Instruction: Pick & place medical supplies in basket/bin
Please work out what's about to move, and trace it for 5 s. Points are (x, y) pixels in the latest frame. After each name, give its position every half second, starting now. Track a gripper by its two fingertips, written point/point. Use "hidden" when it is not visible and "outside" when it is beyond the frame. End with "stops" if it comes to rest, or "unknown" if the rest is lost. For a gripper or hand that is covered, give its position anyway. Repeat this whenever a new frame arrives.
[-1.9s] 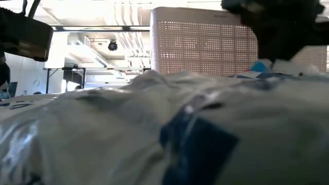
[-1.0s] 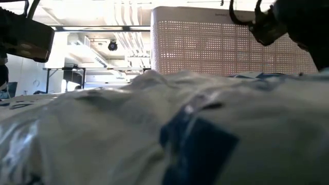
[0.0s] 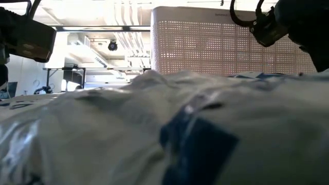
small white and cyan box: (327, 82) (319, 75) (315, 75) (315, 75) (315, 75) (315, 75) (315, 75) (315, 75) (315, 75) hidden hidden
right gripper: (324, 87)/(328, 87) (324, 75)/(328, 75) outside outside outside outside outside outside outside outside (284, 74)/(328, 77)

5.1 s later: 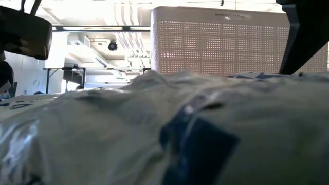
right gripper: (284, 74)/(328, 77) (289, 85)/(328, 87) (288, 97)/(317, 97) (277, 87)/(291, 87) (268, 75)/(280, 75) outside outside outside outside outside outside

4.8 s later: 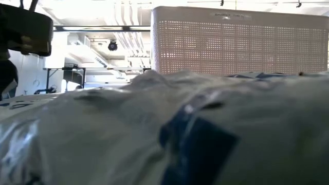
white plastic bag with blue logos: (172, 133) (172, 133) (172, 133) (172, 134) (169, 134) (168, 134) (168, 134) (168, 134) (166, 132) (165, 129) (164, 127)
right gripper: outside outside (319, 95)/(328, 95) (272, 95)/(288, 95) outside (212, 23)/(220, 23) outside outside outside outside (188, 103)/(206, 103)

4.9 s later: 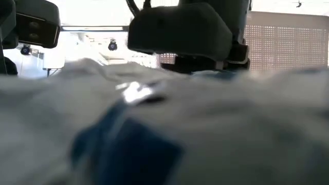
white plastic bag with blue logos: (164, 127) (164, 127) (164, 127) (164, 127) (164, 127) (164, 127) (168, 130) (219, 135) (227, 134) (222, 132) (220, 130)
left gripper: (8, 105)/(0, 110) outside outside outside outside outside outside (143, 84)/(91, 144) (144, 75)/(88, 153) (144, 65)/(83, 163) (147, 59)/(83, 171)
right gripper: (188, 103)/(206, 103) outside outside (198, 13)/(212, 13) outside (184, 65)/(224, 78) (182, 68)/(220, 79) (203, 76)/(232, 90) (218, 78)/(242, 92) (229, 77)/(250, 91) (239, 76)/(259, 90)

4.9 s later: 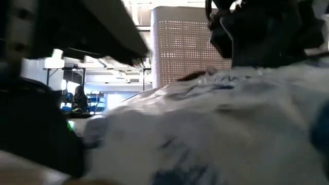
white plastic bag with blue logos: (218, 129) (226, 131) (233, 132) (239, 126) (243, 116) (247, 105) (247, 117) (252, 80) (207, 5) (177, 18) hidden
left gripper: (145, 57)/(80, 172) (157, 67)/(96, 166) (168, 77)/(112, 161) (174, 82)/(121, 158) (175, 83)/(125, 156) (176, 84)/(129, 155) (179, 83)/(132, 155) (180, 44)/(139, 109) outside outside outside
right gripper: (238, 77)/(257, 90) (243, 71)/(268, 92) (249, 65)/(278, 94) (243, 55)/(273, 87) (229, 41)/(257, 75) (215, 28)/(242, 62) (234, 65)/(257, 85) (224, 28)/(247, 51) outside outside outside

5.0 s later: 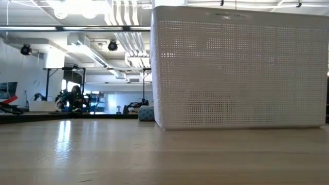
translucent blue plastic case: hidden hidden hidden hidden (296, 124) (238, 129) (212, 125) (185, 124) (168, 123) (155, 123) (137, 111)
left gripper: outside outside outside (93, 5)/(82, 0) (87, 13)/(72, 0) (55, 29)/(48, 44) (38, 43)/(38, 115) (81, 61)/(47, 131) (78, 64)/(36, 135) (56, 63)/(15, 137) (36, 62)/(0, 139)
right gripper: outside outside outside outside outside (328, 72)/(328, 115) (311, 70)/(318, 118) (265, 67)/(291, 116) (261, 71)/(293, 117) (250, 78)/(290, 122) (212, 61)/(269, 120)

